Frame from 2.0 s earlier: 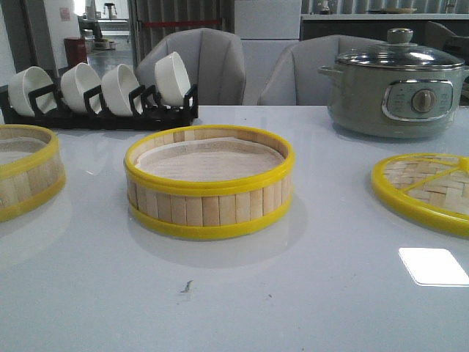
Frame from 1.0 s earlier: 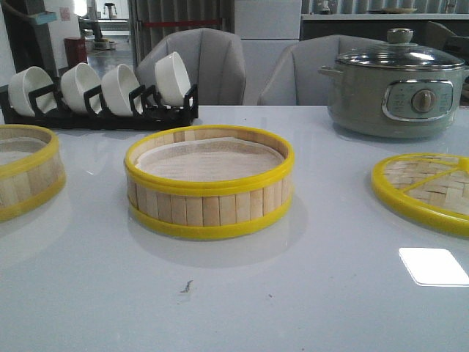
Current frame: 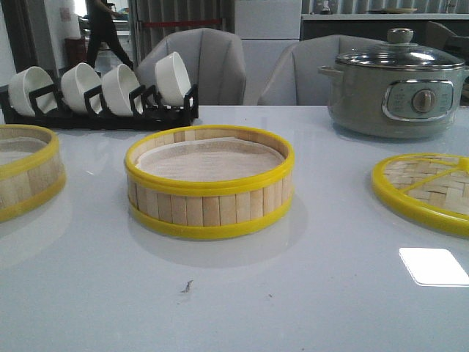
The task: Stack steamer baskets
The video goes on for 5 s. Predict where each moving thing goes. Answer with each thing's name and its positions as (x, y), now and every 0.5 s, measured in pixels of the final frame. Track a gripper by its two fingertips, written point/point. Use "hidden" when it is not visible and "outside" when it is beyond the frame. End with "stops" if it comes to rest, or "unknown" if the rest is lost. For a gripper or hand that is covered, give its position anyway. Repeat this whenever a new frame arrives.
bamboo steamer basket with yellow rims: (0, 173) (0, 173) (0, 173) (0, 173) (0, 173) (0, 173) (0, 173) (0, 173) (22, 150) (51, 118) (80, 86)
robot's left gripper: outside outside outside outside outside outside outside/(22, 101) (31, 129)/(63, 130) (44, 177)/(75, 178) (56, 177)/(66, 177) (112, 87)/(122, 88)

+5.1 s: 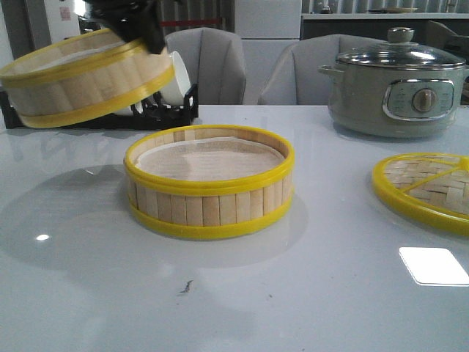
bamboo steamer basket with yellow rims: (88, 78) (197, 116) (208, 130) (208, 133) (208, 138) stops
robot's left gripper: (152, 65)/(161, 66) (267, 108)/(277, 109) (287, 131)/(297, 134) (284, 136)/(294, 138) (278, 130)/(305, 136) (285, 73)/(310, 77) outside outside outside outside outside

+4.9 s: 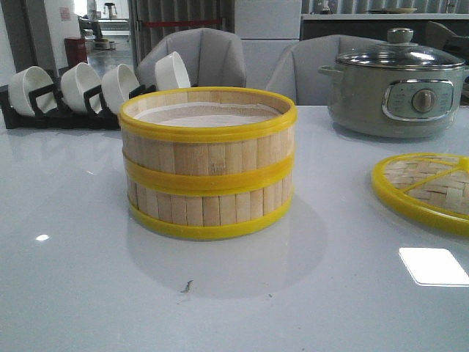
woven steamer lid with yellow rim: (464, 194) (464, 194) (464, 194) (464, 194) (464, 194) (464, 194) (464, 194) (464, 194) (464, 194) (464, 194) (460, 183)
robot's right gripper: outside outside outside outside outside outside outside stops

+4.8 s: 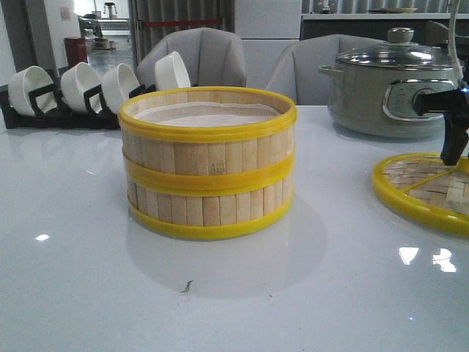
woven steamer lid with yellow rim: (464, 194) (451, 161) (439, 128) (383, 71) (243, 50) (206, 85) (204, 89) (205, 85) (205, 82) (208, 83) (212, 87)
robot's right gripper: (466, 139)/outside outside (465, 120)/outside outside outside (212, 37)/(228, 37) (213, 37)/(229, 37) (217, 27)/(234, 26) (216, 25)/(233, 25) (218, 27)/(235, 27) (218, 28)/(236, 28)

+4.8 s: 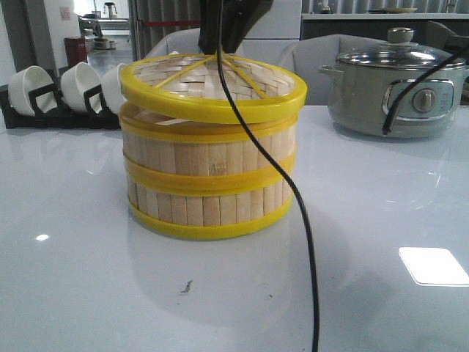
woven steamer lid with yellow rim: (213, 88) (210, 84) (210, 96) (209, 97) (208, 99) stops
robot's right gripper: (220, 30)/(237, 30) (217, 26)/(234, 26) (217, 37)/(234, 37) (216, 38)/(232, 38) (215, 42)/(231, 42) (214, 47)/(231, 46) (212, 47)/(231, 46) (206, 33)/(237, 33) outside outside outside

